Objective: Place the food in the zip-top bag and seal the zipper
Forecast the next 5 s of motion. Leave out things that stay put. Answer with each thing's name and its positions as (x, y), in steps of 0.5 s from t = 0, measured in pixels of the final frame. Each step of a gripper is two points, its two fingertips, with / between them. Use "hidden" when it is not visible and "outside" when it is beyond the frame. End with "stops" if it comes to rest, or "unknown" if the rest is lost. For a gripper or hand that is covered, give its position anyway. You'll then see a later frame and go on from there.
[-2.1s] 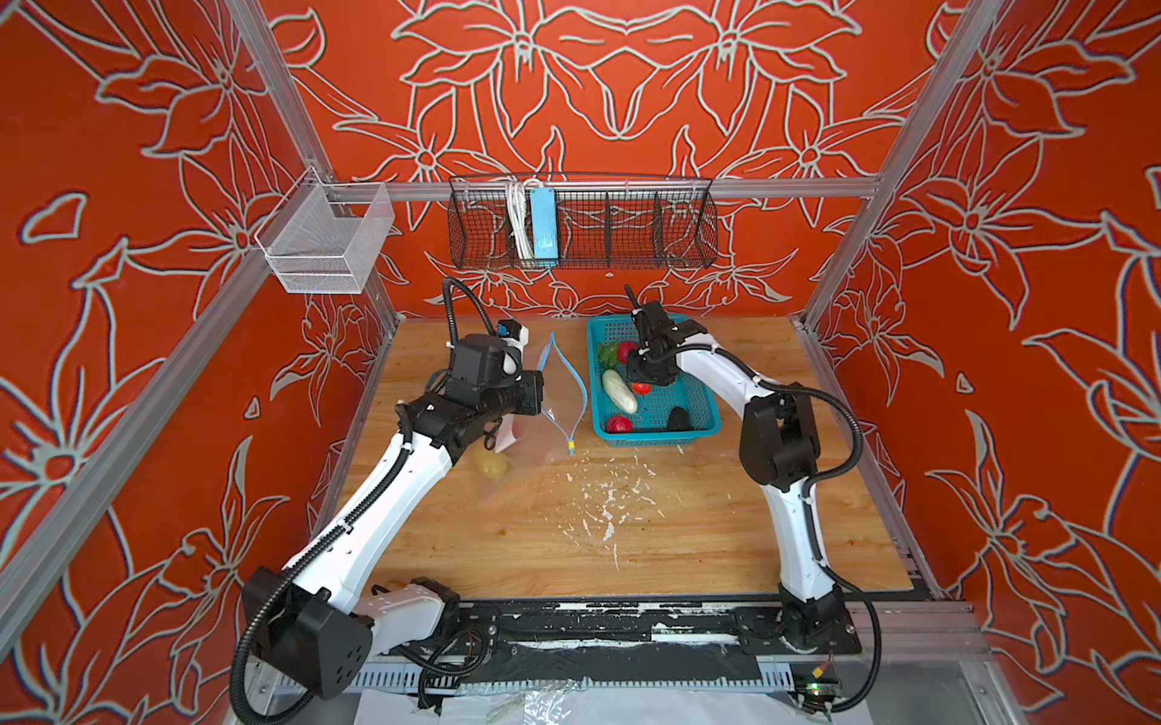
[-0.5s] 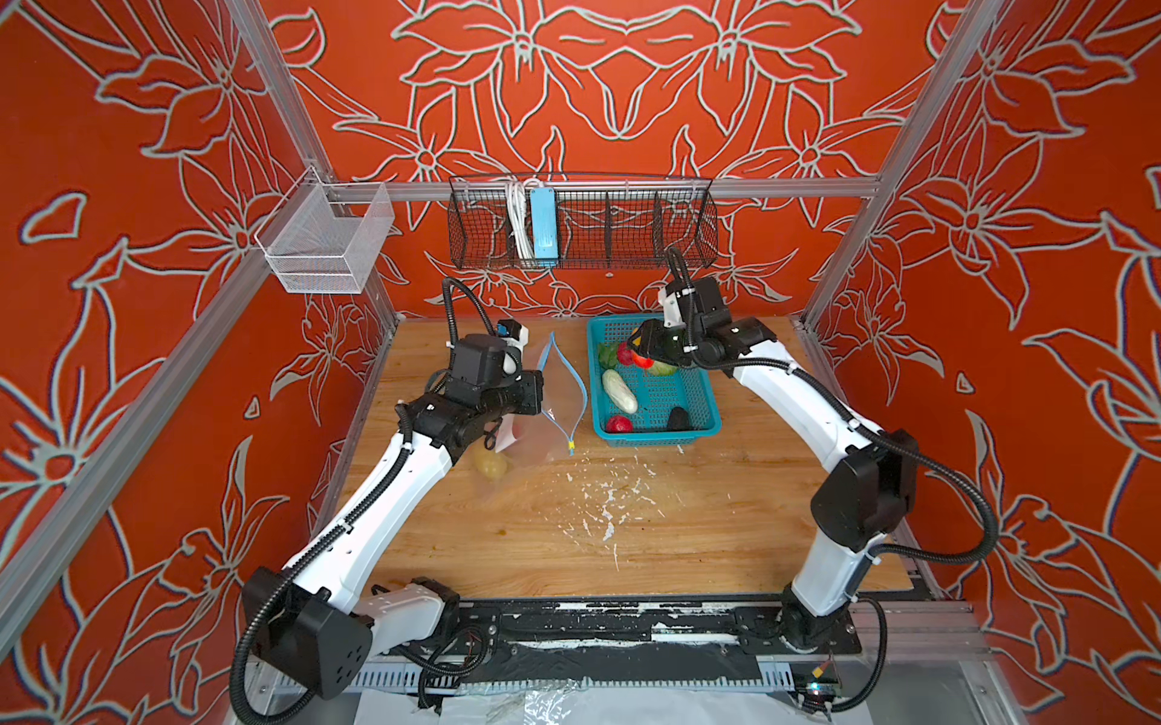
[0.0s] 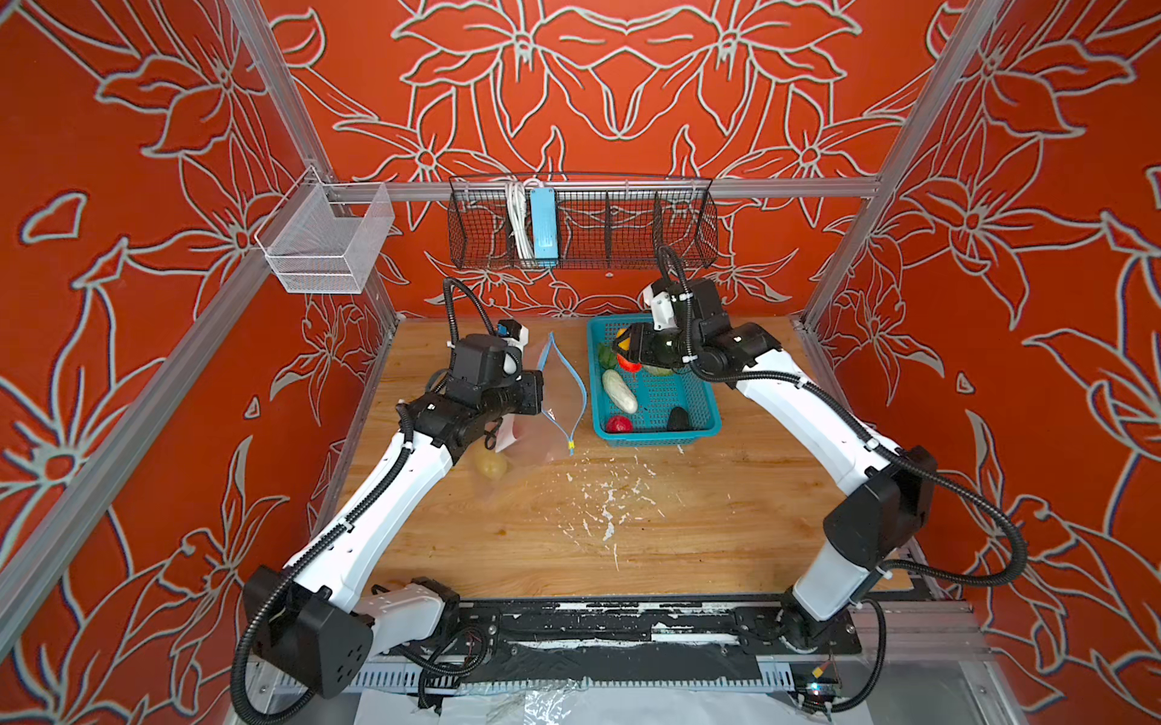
red-yellow mango: (628, 355) (613, 353) (591, 361) (570, 371) (562, 384) (518, 456) stops
right gripper: (615, 344)/(629, 361) (600, 343)/(613, 361) (577, 353)/(590, 366) (556, 366)/(568, 378) (548, 373)/(559, 387) (544, 370)/(554, 390) (548, 366)/(557, 386) (563, 366)/(578, 388) (599, 379)/(614, 401) (631, 388)/(644, 406) (625, 391)/(644, 402)

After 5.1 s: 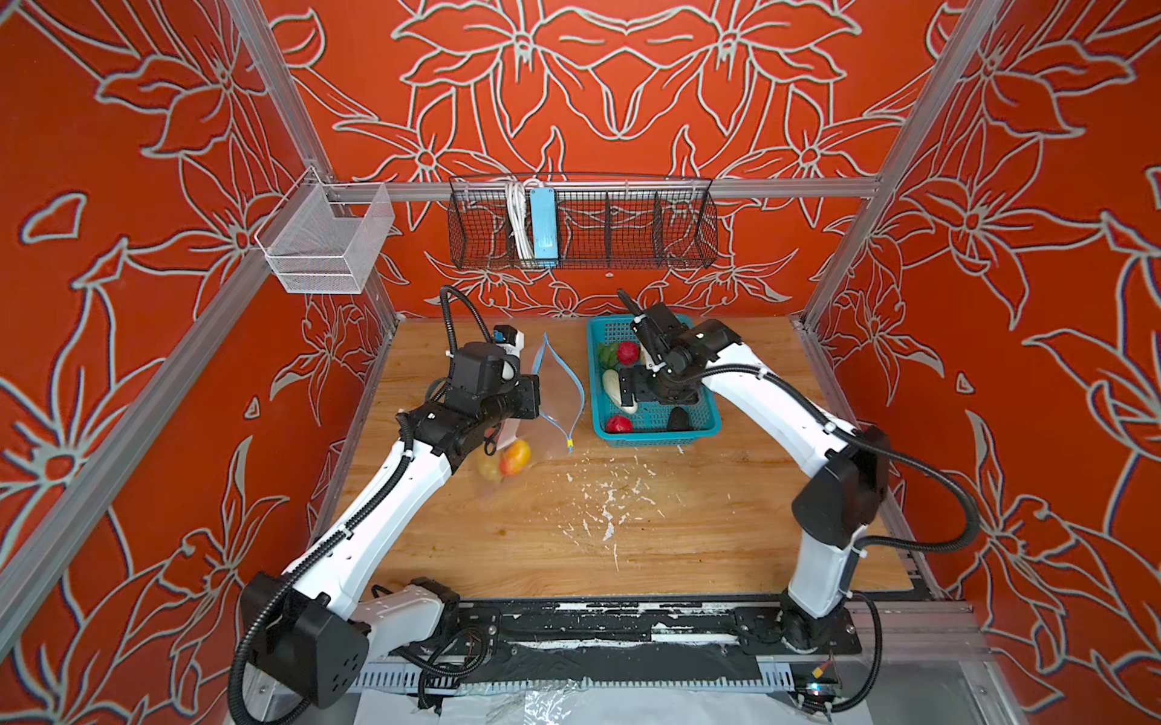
round red fruit: (619, 426) (619, 426) (619, 426) (622, 426) (625, 424) (628, 423) (629, 419) (629, 406) (626, 393) (617, 379) (608, 362)
right gripper: (622, 391)/(642, 401) (608, 402)/(640, 408) (608, 411)/(640, 415) (610, 415)/(640, 419) (612, 421)/(641, 423) (615, 422)/(642, 423) (617, 413)/(644, 415) (617, 401)/(644, 402) (615, 386)/(639, 393) (606, 370)/(628, 382) (597, 353)/(617, 368)

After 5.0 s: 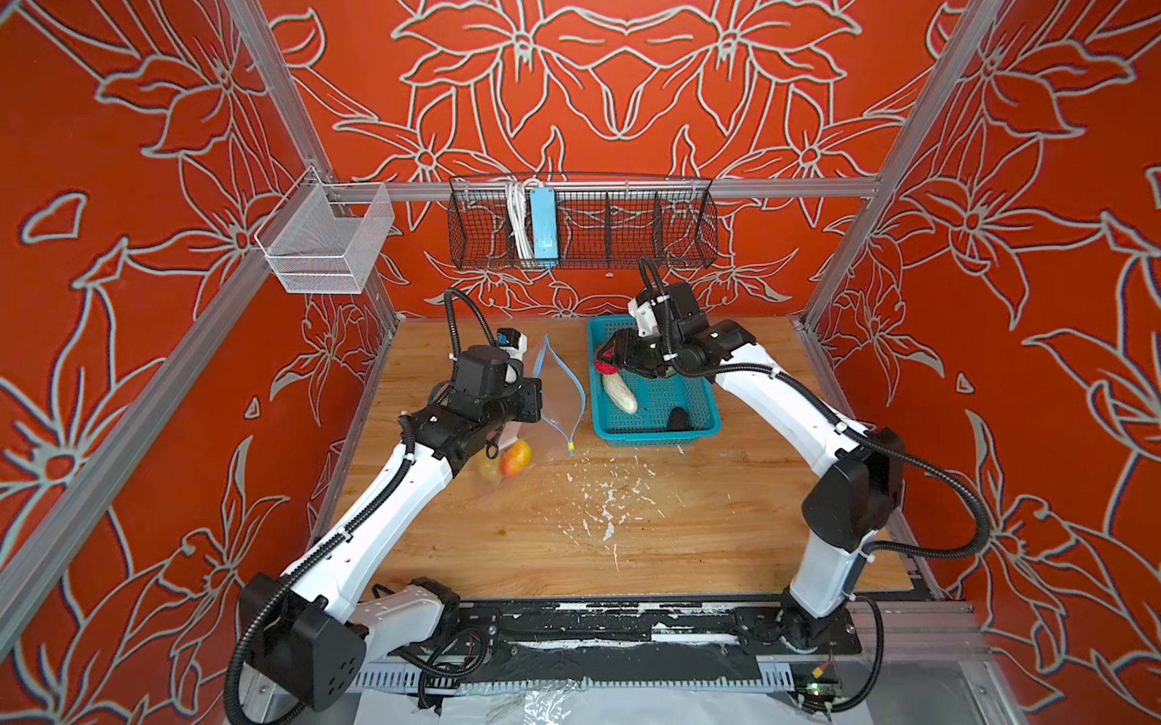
round red fruit: (608, 362) (602, 348) (584, 355) (576, 366) (568, 376) (561, 386) (551, 385) (550, 383) (551, 384) (544, 402) (525, 420)
right gripper: (597, 353)/(617, 368) (591, 339)/(608, 355) (571, 348)/(588, 361) (565, 358)/(579, 372) (558, 369)/(571, 384) (551, 379)/(562, 395) (542, 377)/(553, 396) (541, 373)/(553, 396) (542, 374)/(555, 397) (542, 389)/(559, 411) (561, 386)/(580, 406)

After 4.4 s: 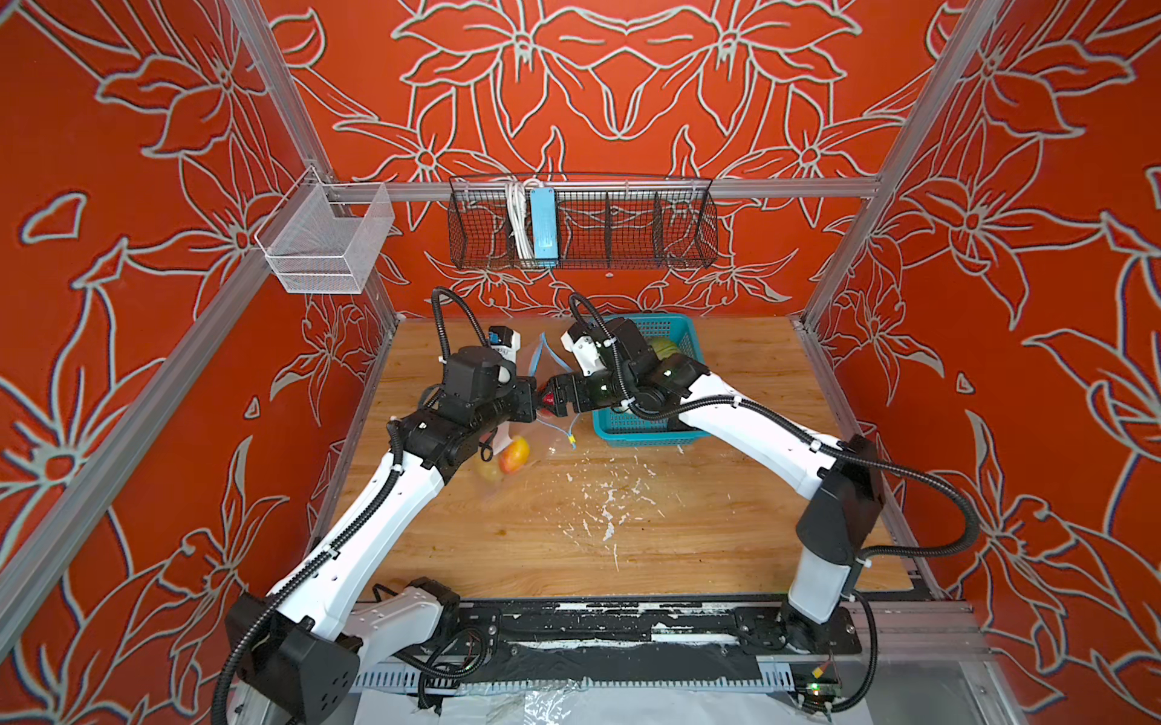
round red fruit: (548, 399) (529, 417) (516, 429) (512, 433) (508, 438) stops
right gripper: (539, 390)/(555, 411) (557, 386)/(575, 407) (576, 383)/(597, 403) (607, 383)/(623, 404) (638, 384)/(650, 406) (645, 376)/(661, 395) (646, 391)/(676, 402) (648, 406)/(691, 410) (651, 411)/(693, 415) (651, 417)/(691, 420) (654, 421)/(691, 422)

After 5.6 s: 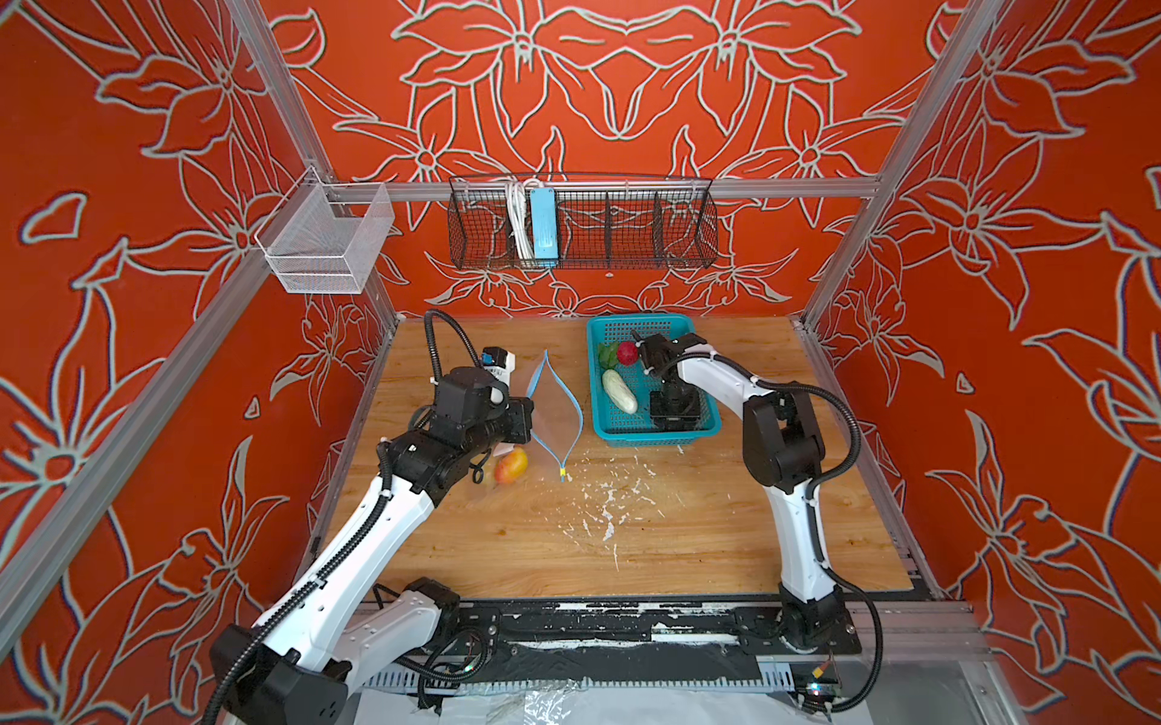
dark avocado: (675, 420) (670, 420) (664, 418) (659, 414) (650, 403) (642, 390) (627, 378) (603, 363) (569, 355) (544, 368) (543, 371)
right gripper: (659, 422)/(688, 422) (657, 420)/(683, 422) (652, 413)/(677, 420) (648, 406)/(672, 416) (641, 396)/(663, 408) (635, 381)/(654, 397) (619, 369)/(636, 387) (598, 352)/(610, 371) (564, 348)/(573, 366) (541, 359)/(548, 379) (541, 362)/(547, 382)

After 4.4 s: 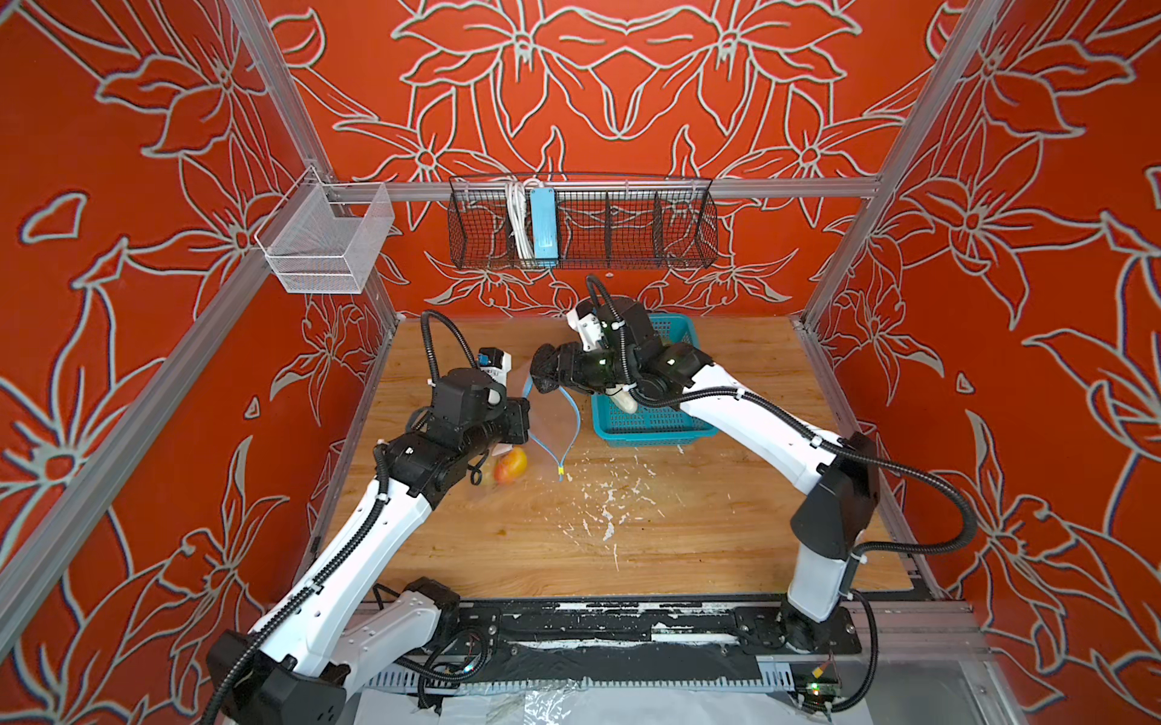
dark avocado: (544, 368) (543, 371) (544, 376) (546, 410) (534, 451) (534, 453) (537, 442) stops
left gripper: (528, 413)/(528, 428) (527, 414)/(527, 429) (526, 415)/(526, 430) (525, 415)/(525, 430) (523, 412)/(523, 427) (518, 401)/(518, 416) (516, 392)/(516, 407) (521, 398)/(521, 412) stops
right gripper: (541, 359)/(548, 379) (541, 362)/(547, 382) (541, 367)/(548, 387) (540, 395)/(551, 414) (539, 399)/(553, 419) (578, 397)/(597, 419) (626, 383)/(641, 405) (624, 371)/(642, 389) (618, 354)/(641, 367) (613, 350)/(639, 359) (611, 352)/(639, 358)

